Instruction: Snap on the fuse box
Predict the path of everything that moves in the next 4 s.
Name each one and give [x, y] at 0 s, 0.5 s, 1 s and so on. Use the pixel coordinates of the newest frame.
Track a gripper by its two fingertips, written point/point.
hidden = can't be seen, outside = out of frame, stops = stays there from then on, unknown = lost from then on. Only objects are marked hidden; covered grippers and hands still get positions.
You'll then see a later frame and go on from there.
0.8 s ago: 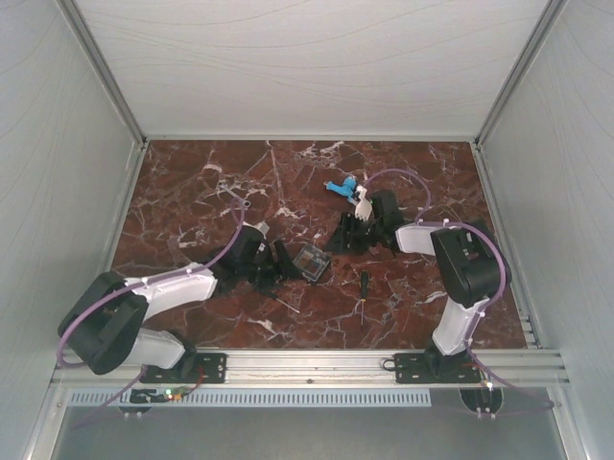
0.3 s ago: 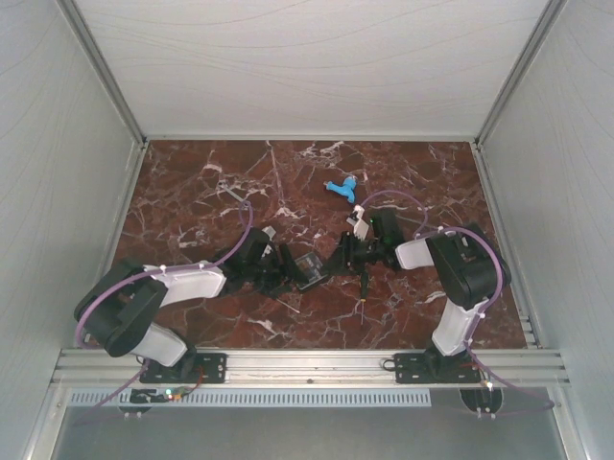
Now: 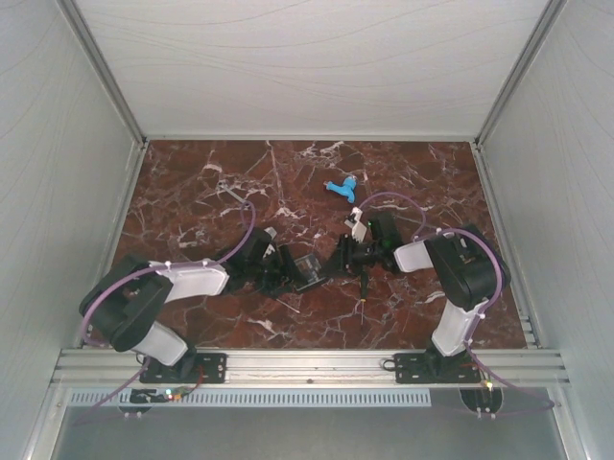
robot's left gripper: [293, 289]/[307, 281] [294, 289]/[305, 283] [293, 290]/[304, 284] [293, 289]/[304, 284] [286, 278]/[302, 271] [252, 258]/[275, 244] [173, 244]/[198, 224] [168, 230]/[197, 217] [186, 223]/[216, 219]
robot's right gripper: [320, 273]/[324, 275] [319, 274]/[323, 275] [318, 274]/[323, 274] [317, 273]/[323, 273] [332, 256]/[340, 256] [359, 234]/[380, 237] [417, 221]/[448, 232] [403, 225]/[435, 227] [399, 224]/[431, 225]

